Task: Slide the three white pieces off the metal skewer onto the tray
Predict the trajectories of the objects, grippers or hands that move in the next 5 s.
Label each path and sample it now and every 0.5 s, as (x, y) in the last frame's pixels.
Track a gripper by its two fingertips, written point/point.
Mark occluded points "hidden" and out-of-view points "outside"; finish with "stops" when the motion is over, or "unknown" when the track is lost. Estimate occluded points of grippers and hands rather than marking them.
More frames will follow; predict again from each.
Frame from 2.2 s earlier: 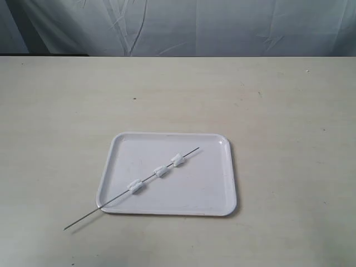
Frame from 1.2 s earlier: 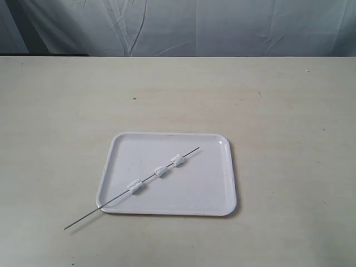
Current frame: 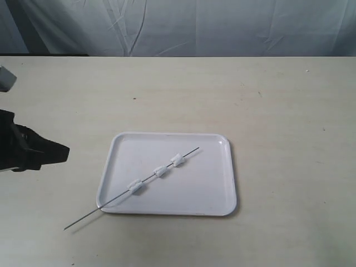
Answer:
metal skewer: (131, 189) (131, 189) (132, 183) (124, 178) (116, 175) (116, 175) (122, 175) (124, 168) (127, 173) (137, 189) (130, 180)
white piece: (177, 160) (177, 160) (174, 150) (160, 144) (147, 139) (147, 139) (157, 141) (162, 130) (159, 128) (157, 140) (146, 125)
white piece: (161, 171) (161, 171) (158, 163) (147, 155) (137, 150) (137, 150) (146, 152) (150, 142) (149, 144) (150, 160) (141, 144)
white piece: (136, 186) (136, 186) (133, 182) (126, 175) (120, 170) (120, 170) (127, 170) (129, 163) (130, 171) (135, 194) (130, 178)
robot's left gripper: (68, 153)/(68, 153) (96, 192)/(96, 192) (91, 215)/(91, 215) (95, 206)/(95, 206) (91, 200)/(100, 208) (90, 202)/(99, 212) (93, 215)/(94, 216) (93, 197)/(94, 198) (90, 247)/(91, 247) (115, 266)/outside (119, 249)/(120, 249)
robot's right gripper: outside outside outside outside outside outside outside outside outside (334, 63)/(334, 63) (227, 152)/(227, 152)

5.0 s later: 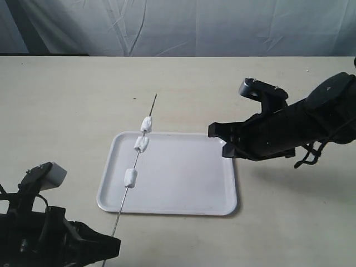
metal skewer: (130, 180) (131, 182) (129, 189) (123, 204) (124, 184) (125, 188) (127, 189) (128, 190) (129, 190) (128, 206) (123, 243)
white piece: (146, 125) (146, 127) (143, 134) (139, 149) (136, 131) (135, 135) (135, 135) hidden hidden hidden hidden
white piece: (141, 144) (141, 146) (139, 153) (133, 167) (132, 149) (132, 153) (133, 153) (135, 153) (134, 153) (133, 168) (131, 202)
white piece: (130, 178) (131, 181) (129, 188) (123, 202) (124, 183) (125, 187) (127, 187) (128, 188) (129, 189) (128, 206) (123, 245)
robot's left gripper: (119, 249)/(120, 249) (122, 242)/(122, 242) outside outside (117, 250)/(118, 250) (126, 260)/(126, 260) (125, 260)/(126, 259) (127, 263)/(128, 263) (128, 264)/(129, 264) outside outside
robot's right gripper: (227, 152)/(227, 152) (172, 149)/(172, 149) (166, 141)/(177, 147) (156, 139)/(167, 146) (139, 129)/(153, 136) (124, 132)/(139, 139) (123, 133)/(138, 139) (123, 134)/(135, 140) (123, 137)/(134, 141) (123, 141)/(129, 143) (131, 140)/(137, 142)

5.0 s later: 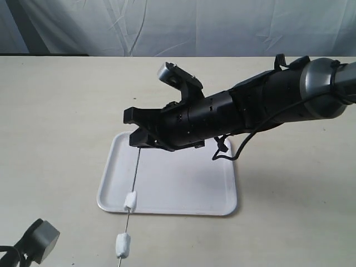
metal skewer: (123, 243) (117, 244) (116, 222) (115, 199) (120, 198) (125, 198) (130, 197) (132, 210) (125, 251) (125, 248) (128, 239)
white piece: (131, 202) (125, 205) (120, 186) (116, 166) (122, 167) (127, 167) (133, 167) hidden (142, 180) (141, 173) (141, 167)
white piece: (123, 245) (116, 246) (115, 223) (115, 200) (120, 198) (125, 197) (130, 196) (132, 210) (124, 254) (124, 251) (127, 241)
robot's right gripper: (131, 140)/(137, 142) (136, 145)/(152, 146) (128, 149)/(148, 153) (118, 152)/(137, 158) (117, 149)/(137, 156) (125, 157)/(145, 161) (120, 169)/(140, 172) (128, 170)/(139, 171) (137, 158)/(148, 159) (127, 158)/(149, 162) (126, 162)/(145, 165)

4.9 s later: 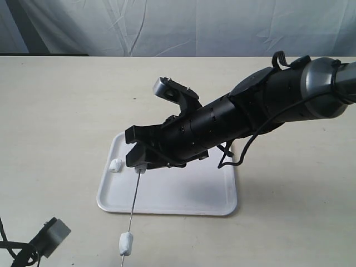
metal skewer: (126, 242) (130, 235) (130, 235) (130, 238) (130, 248) (123, 244) (126, 201) (133, 191) (140, 191) (141, 192) (142, 195)
white piece: (141, 167) hidden hidden hidden hidden (141, 180) (111, 196) stops
white piece: (126, 244) (130, 236) (130, 235) (130, 240) (129, 251) (122, 247) (125, 201) (133, 191) (140, 191) (141, 192) (142, 195)
robot's left gripper: outside outside outside outside outside outside outside (139, 258)/(140, 258) (145, 247)/(146, 247) (147, 248)/(147, 248) (149, 248)/(150, 248)
robot's right gripper: (126, 161)/(145, 164) (127, 164)/(142, 166) (127, 164)/(141, 166) (130, 164)/(139, 166) (138, 156)/(147, 156) (140, 155)/(160, 155) (127, 166)/(147, 167) (118, 174)/(138, 176) (137, 185)/(157, 186) (123, 192)/(149, 193) (128, 195)/(144, 195)

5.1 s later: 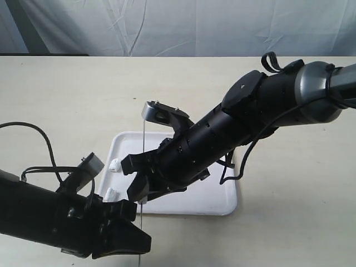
metal skewer: (142, 195) (143, 202) (143, 209) (140, 224) (134, 244) (133, 249) (137, 207) (141, 178) (147, 185) (151, 188) (166, 188)
white piece: (142, 195) (144, 194) (146, 193) (150, 176) (161, 153) (182, 153) (180, 178) stops
robot's left gripper: (150, 248)/(151, 247) (153, 249)/(154, 248) outside outside outside outside outside (152, 222)/(152, 222) (153, 237)/(154, 236) (154, 237)/(155, 236) (150, 240)/(158, 237)
robot's right gripper: (128, 197)/(143, 197) (131, 197)/(141, 197) (133, 193)/(143, 193) (140, 185)/(150, 184) (157, 137)/(166, 137) (169, 145)/(183, 145) (169, 145)/(186, 143) (170, 162)/(187, 159) (172, 154)/(189, 150) (172, 155)/(189, 152) (172, 157)/(189, 153)

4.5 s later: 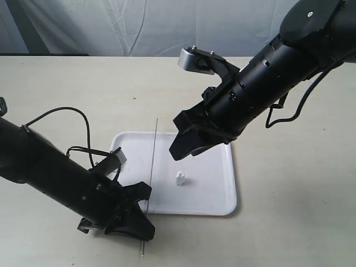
metal skewer: (150, 187) (165, 188) (179, 189) stops
robot's left gripper: (154, 237)/(155, 236) (150, 240)/(159, 236) (146, 216)/(146, 216) (95, 117)/(95, 117) outside outside outside outside outside outside outside
robot's right gripper: (172, 155)/(189, 151) (172, 157)/(189, 153) (178, 135)/(191, 131) (215, 132)/(215, 132) (260, 76)/(260, 76) outside outside outside outside outside outside

